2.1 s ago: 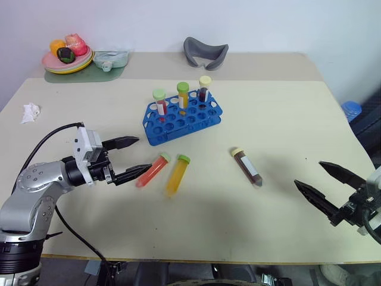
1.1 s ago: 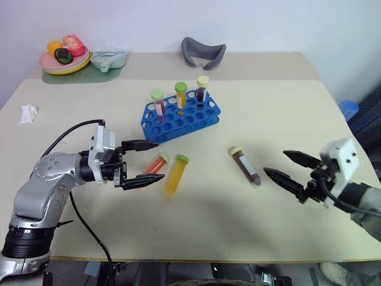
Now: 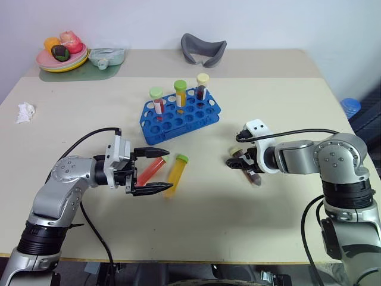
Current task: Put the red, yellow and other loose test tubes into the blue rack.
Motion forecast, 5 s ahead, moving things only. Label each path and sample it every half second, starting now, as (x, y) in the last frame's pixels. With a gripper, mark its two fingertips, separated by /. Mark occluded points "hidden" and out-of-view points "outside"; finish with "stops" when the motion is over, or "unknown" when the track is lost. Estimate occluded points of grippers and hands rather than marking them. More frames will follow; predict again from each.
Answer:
brown test tube with cream cap: (246, 167) (245, 166) (230, 114) (216, 80) (209, 90) (208, 94) stops
left gripper: (170, 153)/(173, 185) (170, 157)/(174, 189) (164, 147)/(173, 175) (157, 139)/(169, 164) (149, 138)/(164, 161) (144, 136)/(161, 159) stops
right gripper: (245, 154)/(226, 163) (243, 154)/(232, 158) (234, 100)/(221, 102) (226, 65)/(211, 64) (220, 78)/(206, 75) (219, 83)/(205, 80) stops

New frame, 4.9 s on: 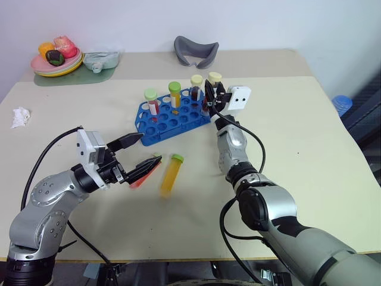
brown test tube with cream cap: (209, 94) (208, 94) (209, 93) (209, 93) (209, 93) (210, 92) (211, 93) (212, 95) (214, 98) (215, 103) (218, 103)
left gripper: (144, 134)/(162, 157) (144, 135)/(162, 158) (141, 136)/(160, 159) (140, 136)/(160, 159) (143, 136)/(162, 158) (147, 137)/(165, 159) (149, 137)/(168, 159) (150, 136)/(168, 158) (147, 138)/(166, 158) (144, 140)/(163, 158) (147, 144)/(162, 164)
right gripper: (220, 82)/(207, 80) (219, 83)/(205, 80) (219, 82)/(206, 80) (225, 82)/(205, 81) (225, 85)/(198, 87) (222, 84)/(194, 86) (216, 83)/(195, 86) (223, 87)/(201, 89) (233, 89)/(210, 95) (247, 92)/(223, 103) (257, 135)/(242, 160)

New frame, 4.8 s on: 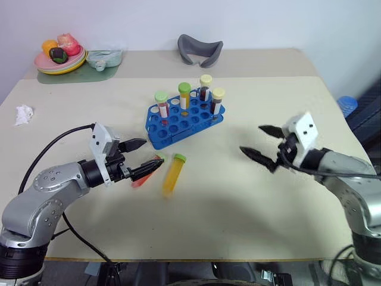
yellow test tube with green cap: (177, 176) (177, 176) (177, 176) (177, 176) (177, 176) (177, 176) (170, 172) (165, 170) stops
red test tube with pale green cap: (152, 170) (152, 170) (152, 170) (152, 170) (152, 170) (152, 170) (149, 168) (147, 166) (146, 166) (143, 164) (139, 162)
left gripper: (147, 141)/(164, 160) (146, 151)/(158, 174) (153, 158)/(167, 175) (174, 158)/(181, 168) (185, 162)/(199, 168) (188, 168)/(209, 171) (182, 166)/(204, 171) (173, 161)/(192, 166) (165, 162)/(182, 170) (163, 163)/(177, 171) (161, 164)/(172, 171)
right gripper: (258, 126)/(239, 147) (255, 153)/(248, 185) (249, 153)/(245, 186) (246, 149)/(241, 182) (247, 147)/(239, 179) (247, 144)/(239, 177) (247, 144)/(239, 176) (245, 143)/(237, 175) stops

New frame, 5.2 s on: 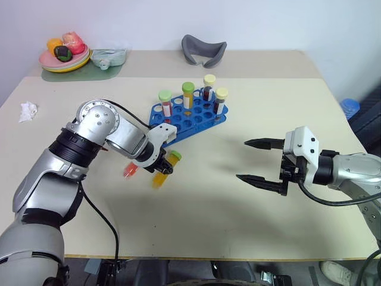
yellow test tube with green cap: (166, 170) (168, 166) (184, 117) (194, 94) (205, 98) (207, 102) (205, 103) (202, 103) (201, 102) (202, 110) (200, 114)
red test tube with pale green cap: (139, 161) (139, 161) (141, 161) (141, 161) hidden (146, 166) stops
left gripper: (161, 164)/(171, 172) (164, 161)/(173, 168) (181, 111)/(190, 120) (192, 87)/(202, 96) (201, 93)/(212, 100) (203, 97)/(214, 103) (201, 98)/(213, 104) (198, 98)/(210, 104) (197, 97)/(208, 104) (197, 107)/(207, 114) (192, 106)/(216, 118)
right gripper: (244, 143)/(236, 175) (244, 142)/(236, 175) (257, 120)/(237, 144) (257, 106)/(230, 125) (259, 100)/(231, 119) (268, 102)/(240, 123) (273, 105)/(245, 125) (274, 104)/(245, 124) (270, 118)/(244, 139) (275, 122)/(249, 144) (277, 121)/(250, 143)

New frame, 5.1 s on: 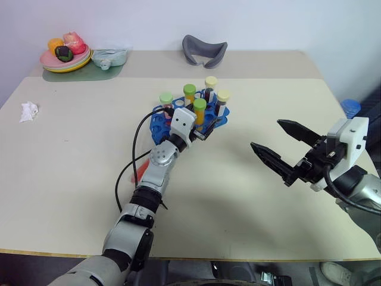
red test tube with pale green cap: (146, 166) (146, 166) (146, 166) (146, 166) (145, 166) (143, 167) (177, 115) (187, 108) (183, 111) (181, 114) (179, 117)
left gripper: (191, 105)/(218, 119) (152, 105)/(177, 113) (141, 127)/(163, 137) (141, 148)/(160, 158) (144, 157)/(158, 166) (143, 157)/(154, 163) (178, 101)/(188, 108) (185, 96)/(197, 103) (180, 100)/(192, 109) (178, 105)/(191, 112) (175, 109)/(188, 115)
right gripper: (277, 120)/(251, 143) (262, 119)/(239, 141) (256, 118)/(234, 140) (254, 118)/(233, 140) (254, 118)/(233, 140) (256, 116)/(234, 138) (258, 116)/(236, 139) (269, 118)/(246, 141) (278, 119)/(253, 142) stops

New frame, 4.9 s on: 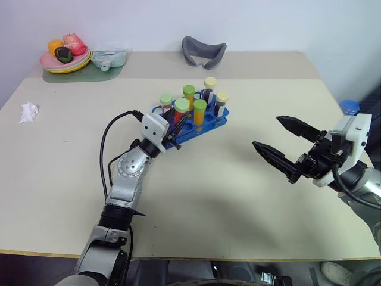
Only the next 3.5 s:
red test tube with pale green cap: (179, 117) (177, 120) (176, 122) (174, 125) stops
left gripper: (175, 108)/(189, 114) (173, 111)/(186, 117) (171, 115)/(184, 120) (169, 118)/(182, 122) (170, 119)/(183, 124) (163, 113)/(183, 126) (142, 137)/(162, 153) (131, 151)/(149, 169)
right gripper: (276, 117)/(252, 142) (272, 121)/(250, 148) (267, 125)/(248, 154) (263, 130)/(246, 160) (264, 137)/(249, 168) (261, 140)/(246, 170) (275, 158)/(258, 183) (290, 170)/(270, 191)

